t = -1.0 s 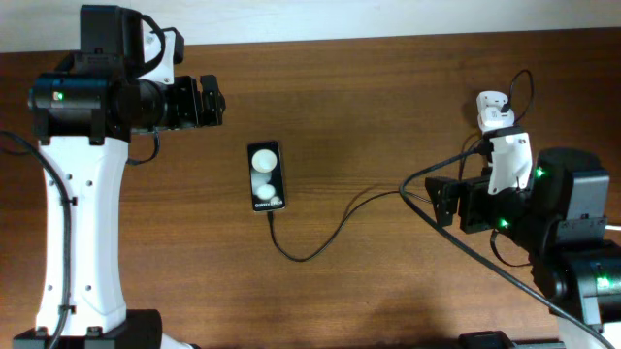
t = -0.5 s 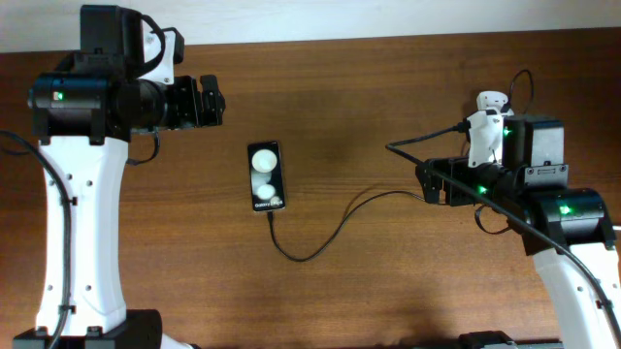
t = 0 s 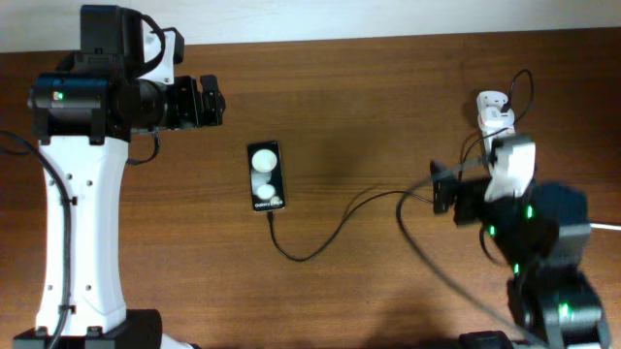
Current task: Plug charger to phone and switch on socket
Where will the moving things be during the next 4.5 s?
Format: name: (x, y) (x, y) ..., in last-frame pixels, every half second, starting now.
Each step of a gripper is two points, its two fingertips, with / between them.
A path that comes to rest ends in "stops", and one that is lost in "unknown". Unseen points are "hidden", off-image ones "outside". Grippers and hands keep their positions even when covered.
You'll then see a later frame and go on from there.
robot's left gripper: (168, 110)/(221, 104) (168, 110)/(221, 104) (168, 110)/(221, 104) (168, 110)/(221, 104) (141, 120)/(201, 114) (139, 161)/(201, 163) (147, 196)/(208, 202) (162, 213)/(217, 218) (165, 218)/(218, 224) (165, 218)/(218, 224)
robot's right gripper: (433, 163)/(487, 154) (432, 205)/(485, 194) (424, 213)/(473, 205) stops

